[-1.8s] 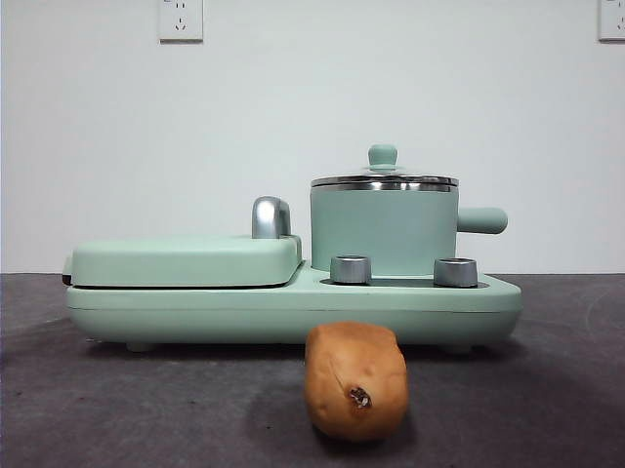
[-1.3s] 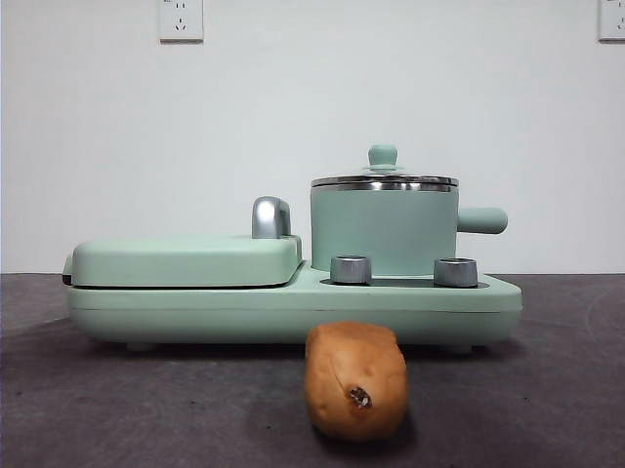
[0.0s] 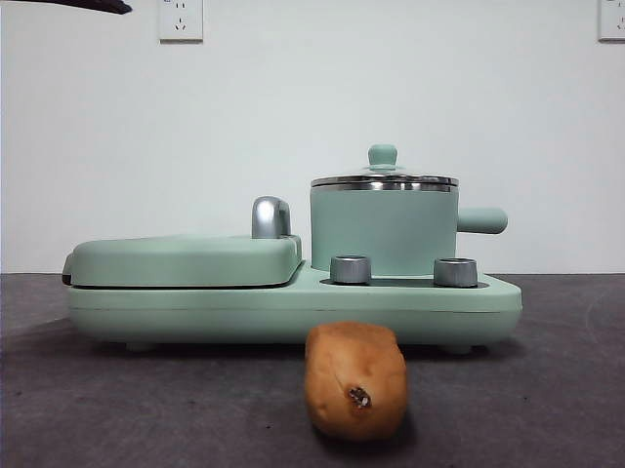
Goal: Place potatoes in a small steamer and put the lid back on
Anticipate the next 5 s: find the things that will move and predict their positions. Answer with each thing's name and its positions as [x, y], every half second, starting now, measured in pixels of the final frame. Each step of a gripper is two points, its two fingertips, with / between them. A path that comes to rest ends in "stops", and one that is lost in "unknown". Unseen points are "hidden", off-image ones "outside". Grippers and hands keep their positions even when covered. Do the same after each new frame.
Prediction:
glass lid with green knob: [384, 173] [384, 173] [384, 173] [384, 173] [384, 173] [385, 173] [386, 163] [321, 56] [208, 4] [134, 0] hidden
left gripper: [132, 10]/[170, 0] [201, 30]/[247, 0] [284, 72]/[339, 30] [342, 126]/[398, 102] [366, 159]/[418, 145] [372, 166]/[407, 161] [374, 150]/[403, 149] [310, 26]/[343, 24] outside outside outside
right gripper: outside outside outside outside outside outside outside outside [403, 55]/[502, 125] [312, 230]/[444, 269] [298, 336]/[421, 349]

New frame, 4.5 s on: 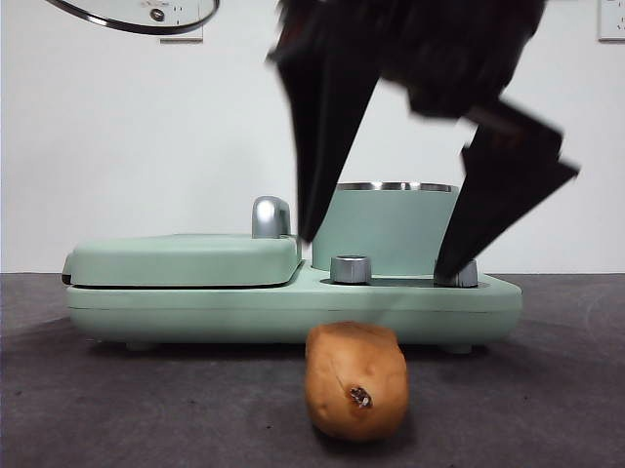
glass lid with green knob: [130, 0] hidden hidden hidden hidden hidden hidden hidden [203, 13] [308, 59] [361, 109]
orange-brown potato: [355, 381] [356, 381] [356, 367] [348, 252] [366, 121] hidden hidden hidden hidden hidden hidden
left gripper: outside outside outside outside outside outside outside outside outside [326, 73]/[359, 65] [344, 93]/[377, 86]
right gripper: [306, 242]/[440, 279] [297, 342]/[420, 354] [297, 390]/[402, 381] [304, 266]/[379, 264] [336, 129]/[386, 141] [369, 193]/[412, 198] [362, 164]/[420, 174] outside outside outside outside

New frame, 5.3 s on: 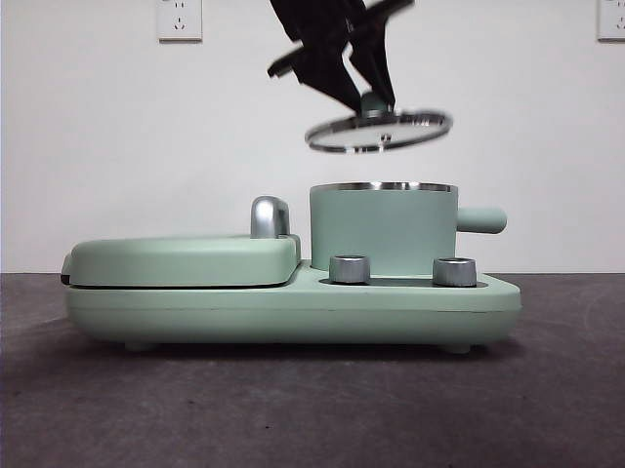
glass lid with green knob: [378, 128] [378, 165] [384, 173] stops
left gripper: [362, 112]/[394, 107] [364, 153]/[395, 150] [371, 166]/[402, 163] [362, 162]/[409, 152] [292, 87]/[357, 62] [181, 23]/[239, 0] outside outside outside outside outside

